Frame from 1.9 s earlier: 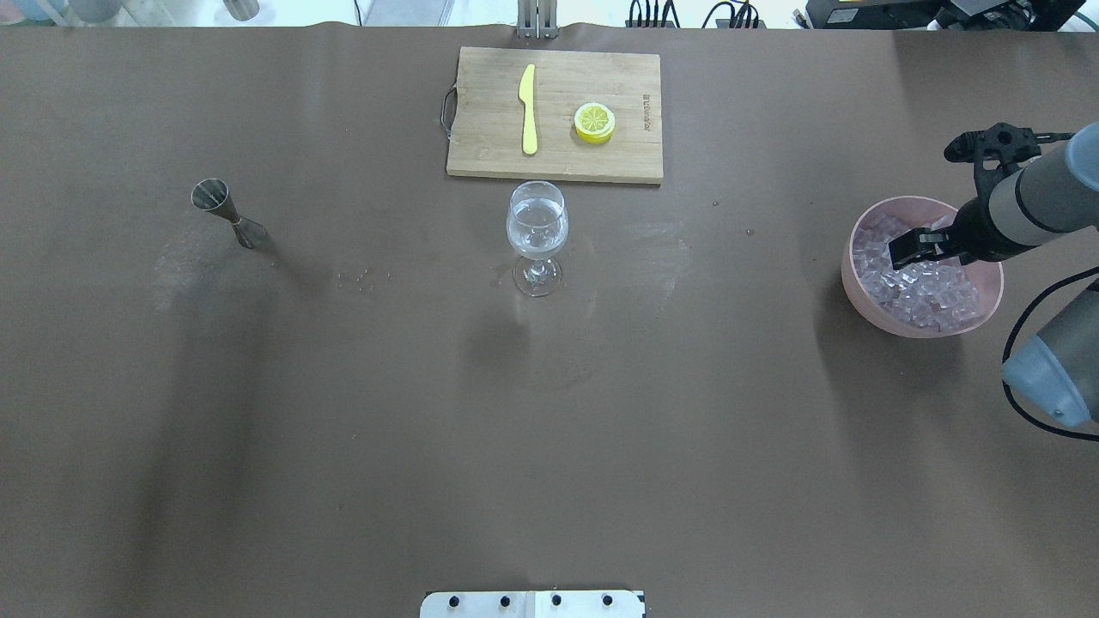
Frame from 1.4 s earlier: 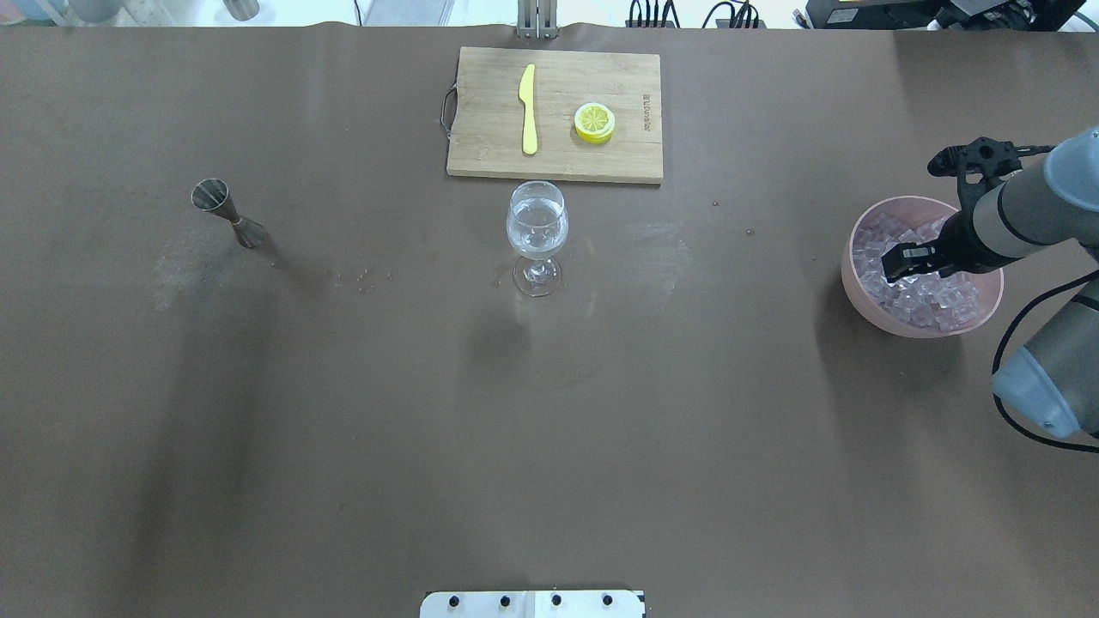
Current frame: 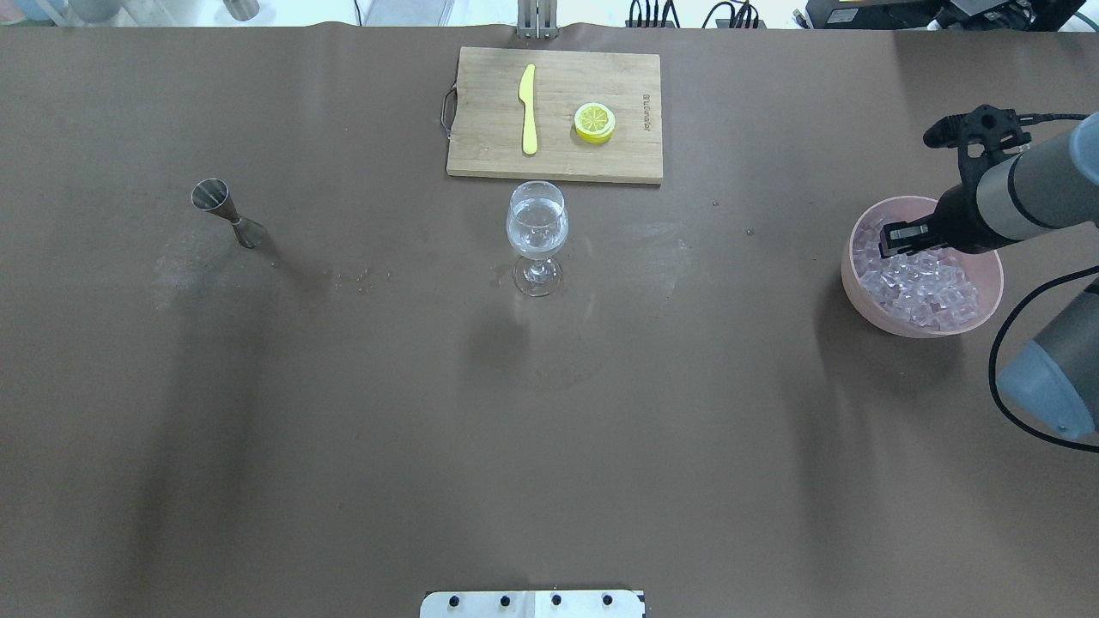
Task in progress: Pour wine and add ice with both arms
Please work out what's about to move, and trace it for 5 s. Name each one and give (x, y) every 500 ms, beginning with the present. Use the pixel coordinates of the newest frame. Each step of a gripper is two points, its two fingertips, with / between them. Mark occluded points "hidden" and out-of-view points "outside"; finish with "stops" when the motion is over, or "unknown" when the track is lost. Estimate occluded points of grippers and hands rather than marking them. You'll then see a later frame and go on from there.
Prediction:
clear ice cube: (907, 256) (831, 215) (673, 216) (567, 213) (542, 210) (539, 207) (538, 206) (538, 220) stops
robot's right gripper: (881, 250)/(902, 247) (800, 206)/(821, 205) (632, 203)/(655, 208) (554, 207)/(578, 212) (534, 200)/(557, 206) (531, 196)/(555, 201) (527, 194)/(551, 199) (525, 194)/(554, 199) (505, 186)/(571, 199) (575, 149)/(654, 161) (763, 135)/(839, 136)

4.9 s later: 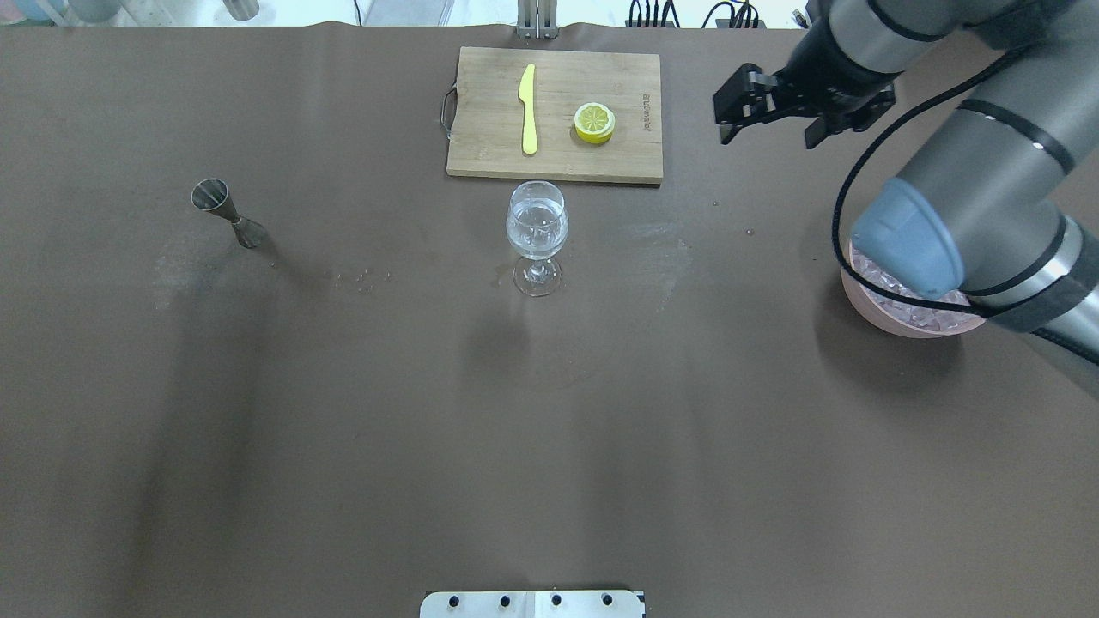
robot's right gripper: (722, 137)/(799, 141) (927, 141)/(1002, 138) outside outside outside outside outside outside outside stops

